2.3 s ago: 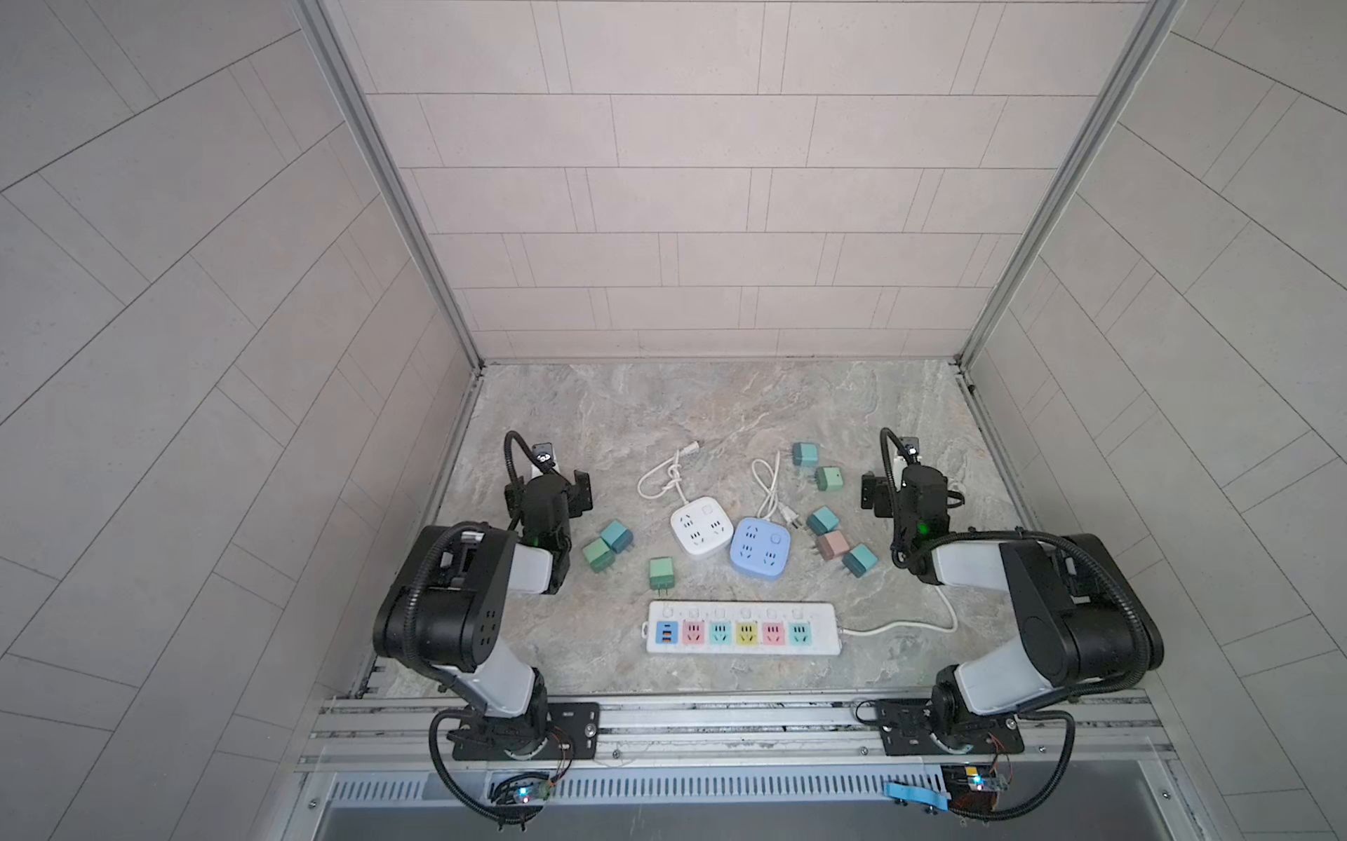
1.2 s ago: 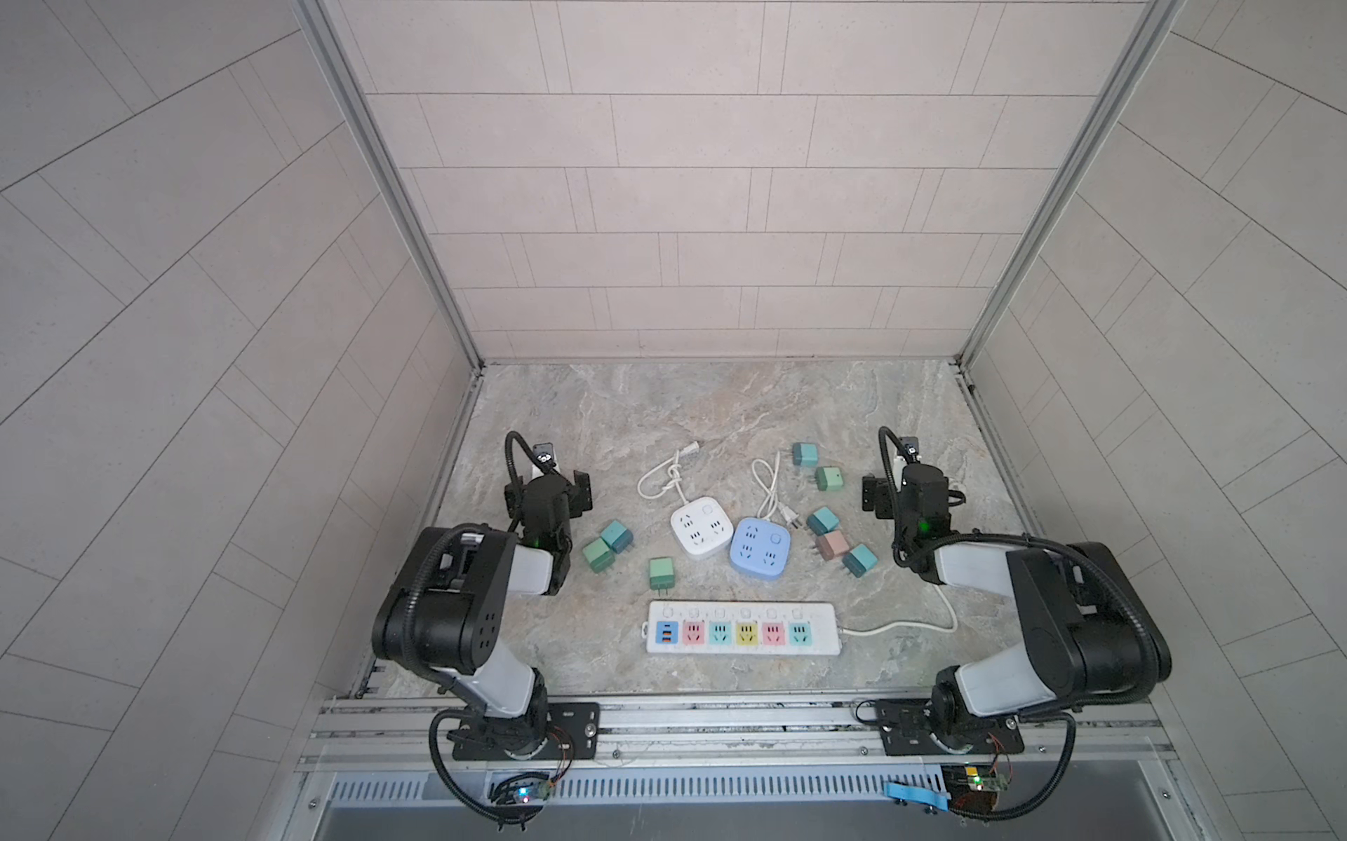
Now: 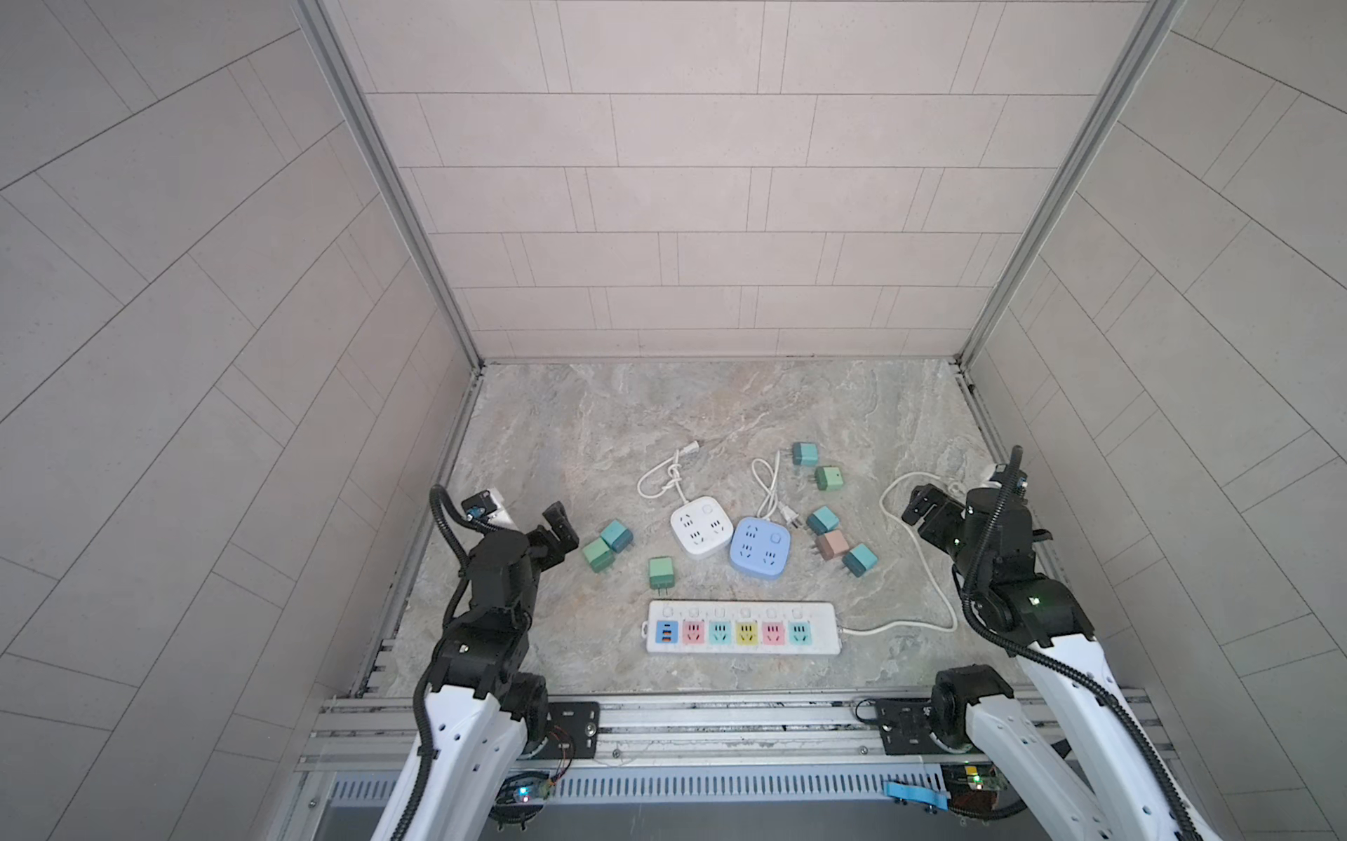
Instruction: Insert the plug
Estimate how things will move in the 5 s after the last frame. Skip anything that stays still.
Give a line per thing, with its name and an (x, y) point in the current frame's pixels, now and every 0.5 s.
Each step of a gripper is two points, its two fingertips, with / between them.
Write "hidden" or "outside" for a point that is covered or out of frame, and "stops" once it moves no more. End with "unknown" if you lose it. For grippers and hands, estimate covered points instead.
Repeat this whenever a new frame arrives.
teal plug adapter: (859, 559) (859, 559) (859, 559) (859, 559) hidden hidden hidden hidden hidden (859, 505) (845, 516)
left gripper: (497, 530)/(558, 505) (514, 533)/(572, 512) (519, 533)/(575, 512) (519, 532)/(576, 511) (520, 532)/(577, 511) (520, 532)/(577, 511) (520, 532)/(577, 511) (521, 532)/(578, 511) (521, 531)/(578, 510) (536, 524)/(587, 504) (598, 531)/(628, 499)
right gripper: (916, 490)/(981, 511) (896, 532)/(961, 542) (877, 547)/(935, 550) (858, 556)/(908, 552) (846, 560)/(890, 552) (840, 561)/(880, 551) (840, 563)/(874, 551) (842, 565)/(872, 551) (852, 553)/(879, 540) (849, 518)/(879, 513) (825, 512)/(862, 508)

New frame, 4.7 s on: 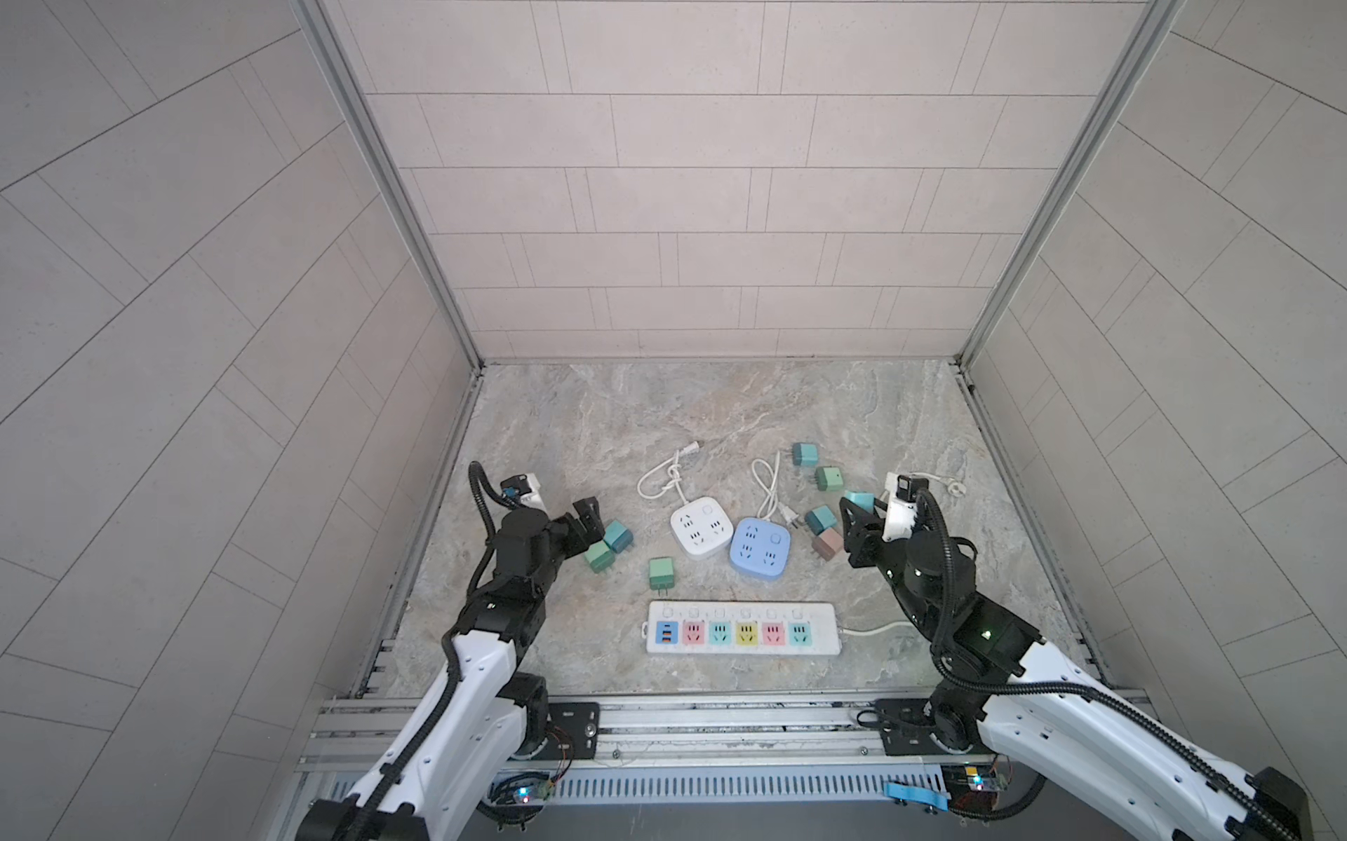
teal plug adapter: (859, 505) (836, 524) (764, 591) (754, 574) (751, 570) (757, 565) (747, 548) (726, 521) (722, 524) hidden hidden
left gripper: (547, 519)/(593, 500) (631, 538)/(650, 498) (695, 587)/(724, 551) (728, 606)/(749, 570) (732, 601)/(756, 570) (746, 585)/(762, 567) (739, 557)/(754, 553) (718, 521)/(737, 532) (724, 539)/(742, 547) (757, 584)/(768, 579) (789, 628)/(793, 612)
right gripper: (844, 500)/(876, 500) (812, 519)/(852, 513) (751, 603)/(764, 574) (747, 589)/(754, 559) (745, 584)/(754, 555) (750, 580)/(758, 551) (790, 549)/(822, 529) (855, 500)/(926, 496) (888, 498)/(955, 507) stops

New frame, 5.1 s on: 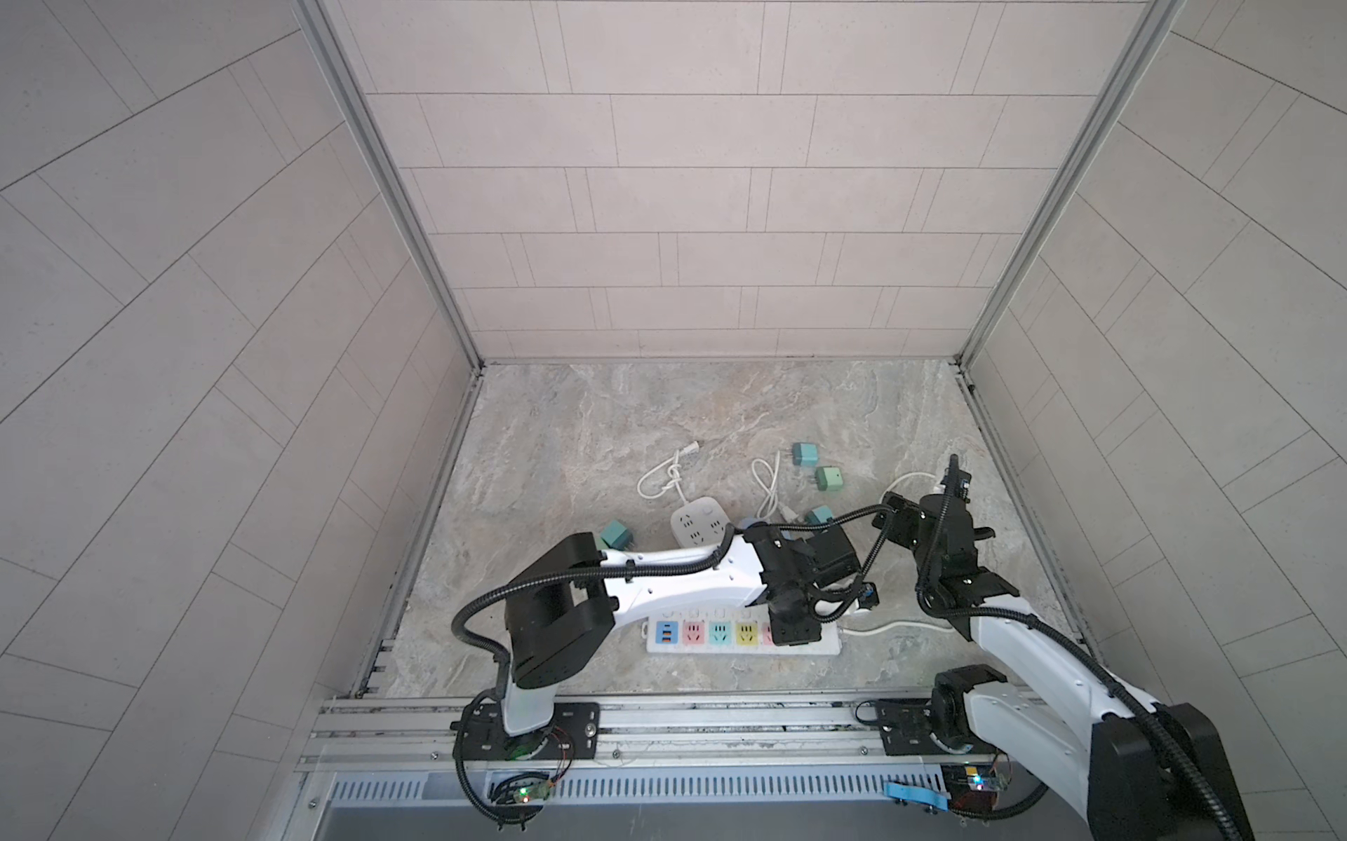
left gripper: (796, 637)/(798, 618) (799, 635)/(801, 616) (800, 637)/(802, 616) (800, 638)/(802, 615) (799, 641)/(802, 612) (795, 633)/(811, 598) (735, 577)/(769, 561) (654, 521)/(703, 520) (640, 510)/(696, 509) stops
right gripper: (886, 496)/(949, 509) (886, 494)/(951, 509) (886, 494)/(951, 509) (889, 495)/(954, 510) (892, 496)/(958, 511) (892, 496)/(958, 511) (892, 496)/(958, 511) (885, 495)/(950, 510) (846, 526)/(902, 520) (820, 548)/(866, 529) (815, 550)/(855, 531)

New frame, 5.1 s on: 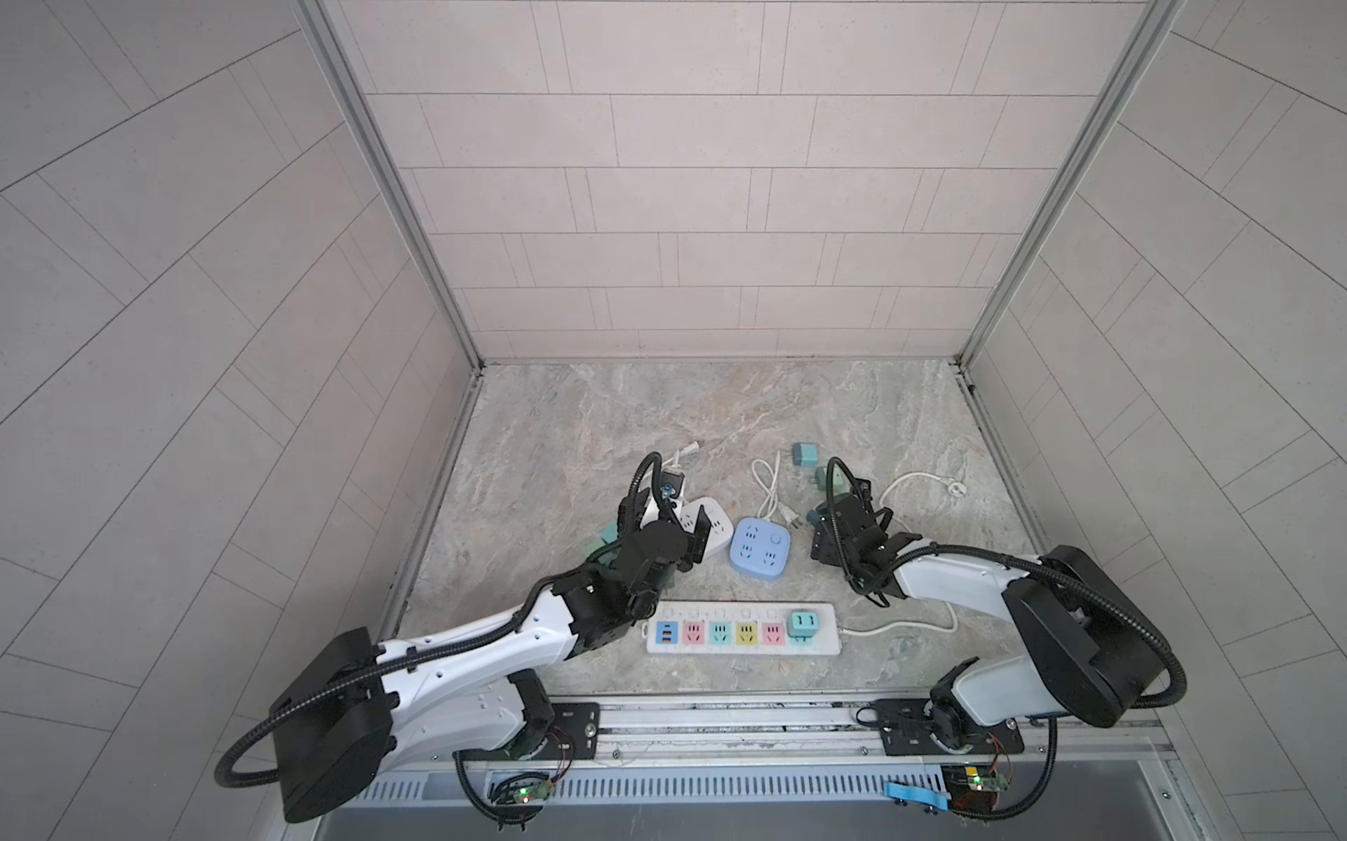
pink plug adapter: hidden hidden hidden hidden hidden hidden (834, 532) (817, 559) (804, 575) stops
left gripper: (646, 509)/(703, 509) (646, 507)/(703, 507) (665, 508)/(713, 499) (683, 508)/(722, 491) (718, 475)/(746, 452) (737, 467)/(762, 442) (739, 492)/(766, 465) (756, 547)/(785, 521) (767, 571)/(795, 546) (783, 582)/(805, 561) (794, 578)/(810, 563)
right gripper: (815, 551)/(852, 532) (817, 551)/(846, 534) (819, 547)/(848, 531) (822, 544)/(850, 529) (829, 527)/(858, 519) (826, 522)/(857, 515) (815, 530)/(846, 519) (798, 566)/(819, 540) (788, 587)/(801, 554) (791, 584)/(801, 547) (794, 582)/(801, 542)

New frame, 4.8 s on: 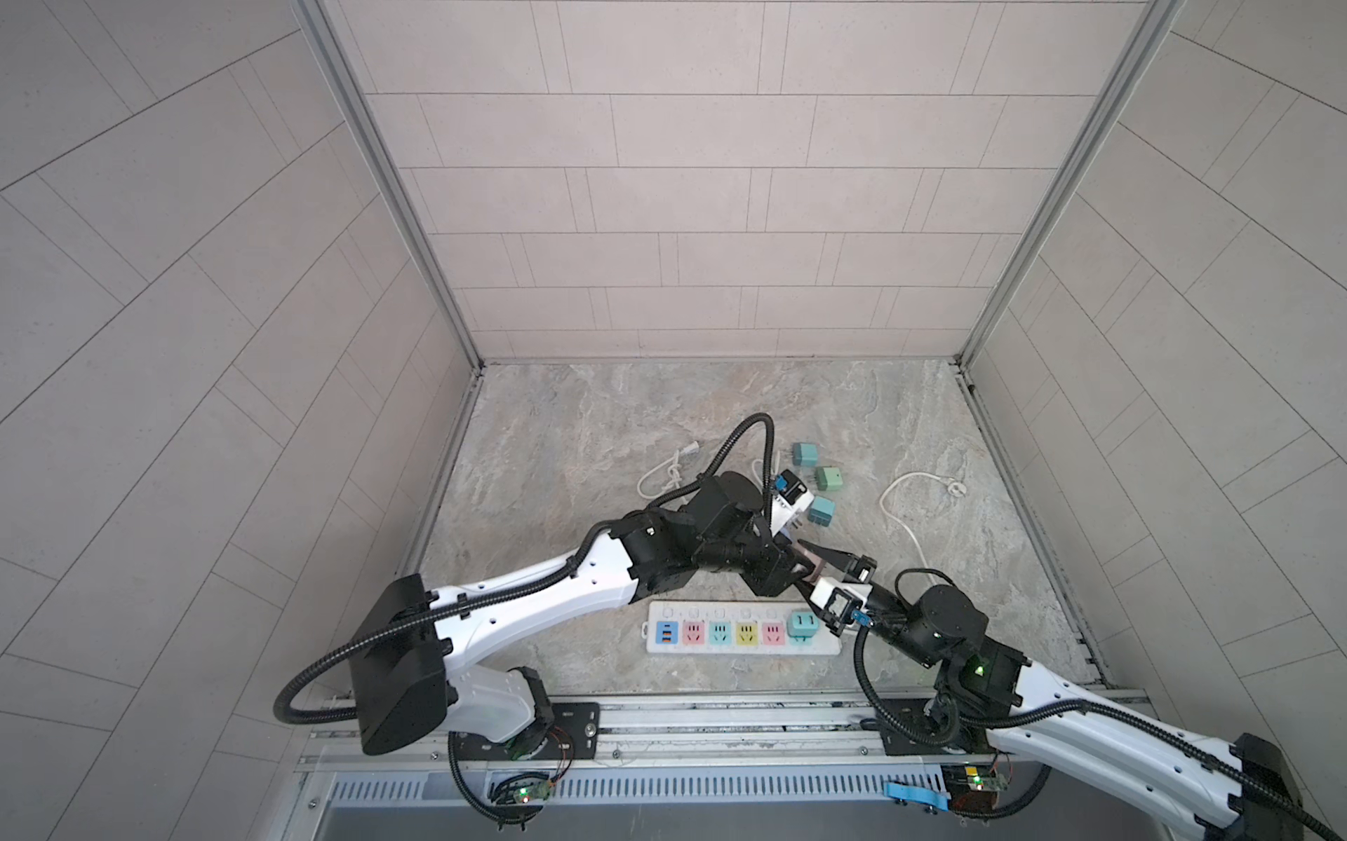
pink plug adapter: (806, 568) (806, 568) (803, 566) (756, 548) hidden hidden hidden hidden hidden hidden hidden
left gripper: (794, 578)/(810, 563) (796, 578)/(810, 563) (794, 577)/(809, 562) (747, 550)/(765, 553) (694, 577)/(715, 576) (699, 623)/(716, 608) (739, 633)/(747, 616) (756, 637)/(760, 618) (768, 639)/(770, 620) stops
right gripper: (794, 582)/(802, 542) (794, 582)/(800, 542) (784, 587)/(809, 526) (792, 561)/(835, 507) (854, 517)/(915, 503) (888, 494)/(953, 505) stops

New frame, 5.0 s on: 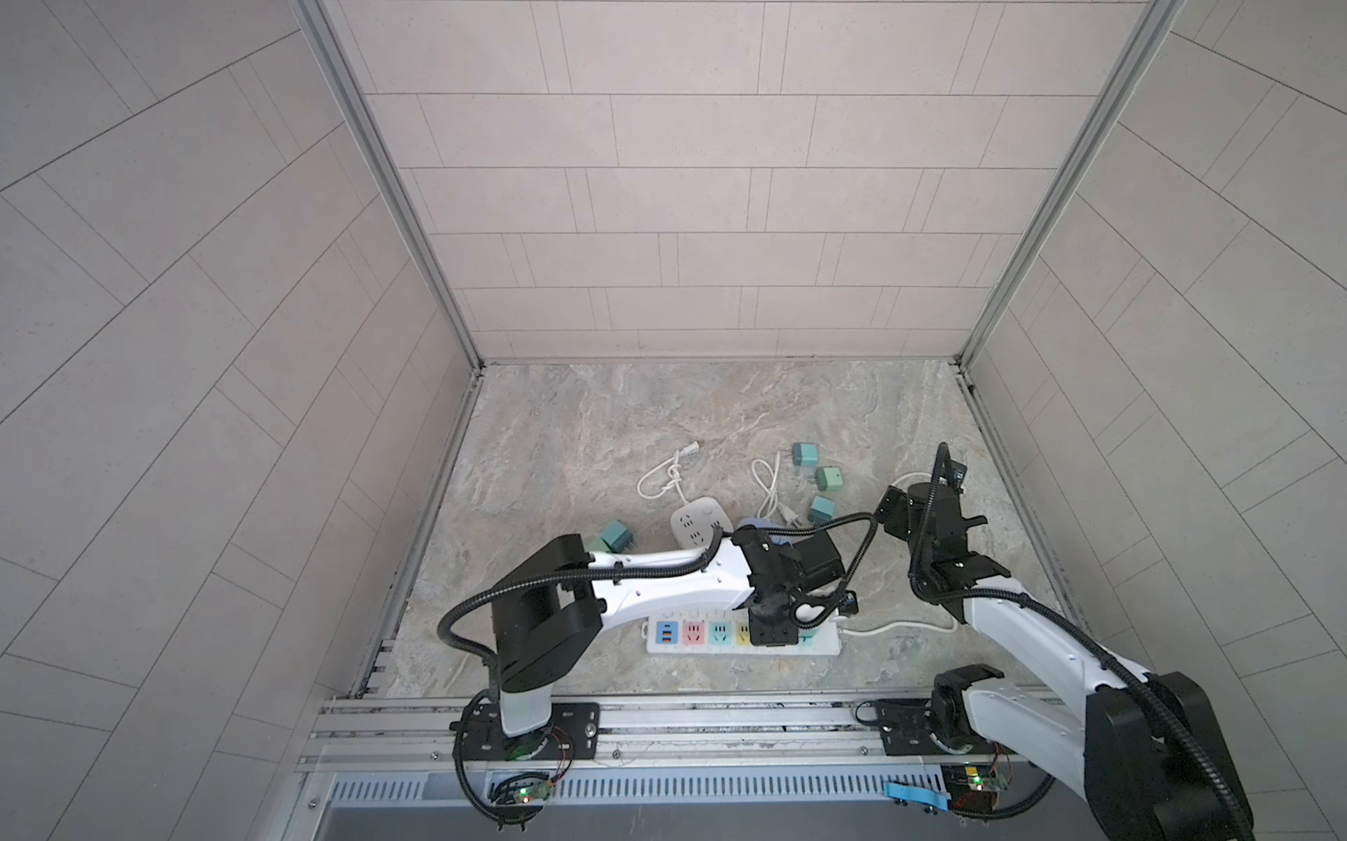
left gripper: (775, 637)/(775, 616) (775, 637)/(777, 616) (777, 637)/(779, 614) (777, 634)/(779, 604) (757, 601)/(770, 570) (670, 535)/(714, 527) (637, 507)/(695, 509) (652, 509)/(707, 511) stops
right gripper: (886, 490)/(949, 505) (886, 490)/(949, 505) (886, 490)/(949, 505) (886, 490)/(949, 505) (882, 490)/(945, 504) (862, 490)/(927, 502) (833, 495)/(894, 499) (806, 507)/(857, 502) (803, 515)/(841, 509) stops

